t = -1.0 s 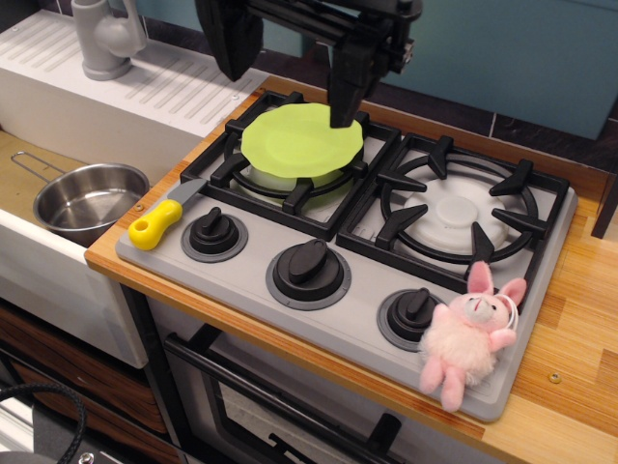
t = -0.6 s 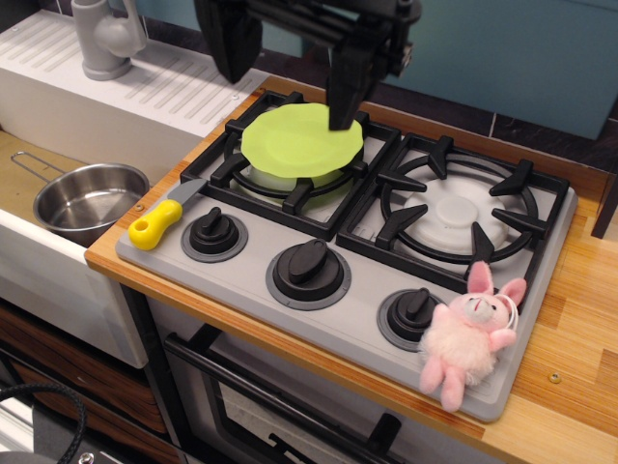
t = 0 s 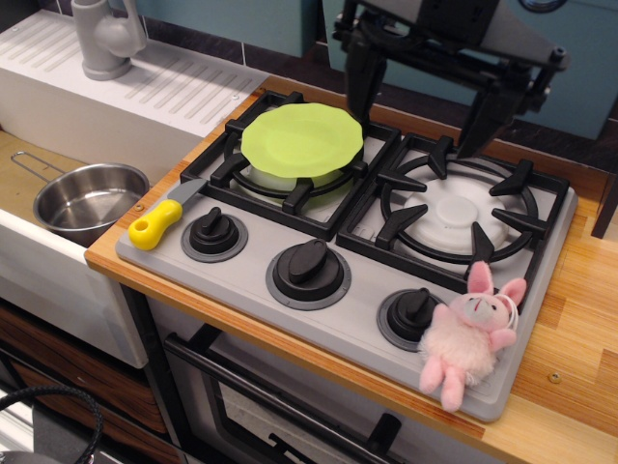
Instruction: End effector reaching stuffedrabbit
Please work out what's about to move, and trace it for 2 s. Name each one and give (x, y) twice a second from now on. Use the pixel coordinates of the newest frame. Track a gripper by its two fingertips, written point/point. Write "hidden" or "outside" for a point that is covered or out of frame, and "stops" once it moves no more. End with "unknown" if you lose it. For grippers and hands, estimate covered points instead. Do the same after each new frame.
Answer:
black robot gripper: (358, 119)/(463, 158) (418, 200)/(520, 237) (438, 292)/(541, 327) (437, 316)/(535, 349) (436, 339)/(530, 372)

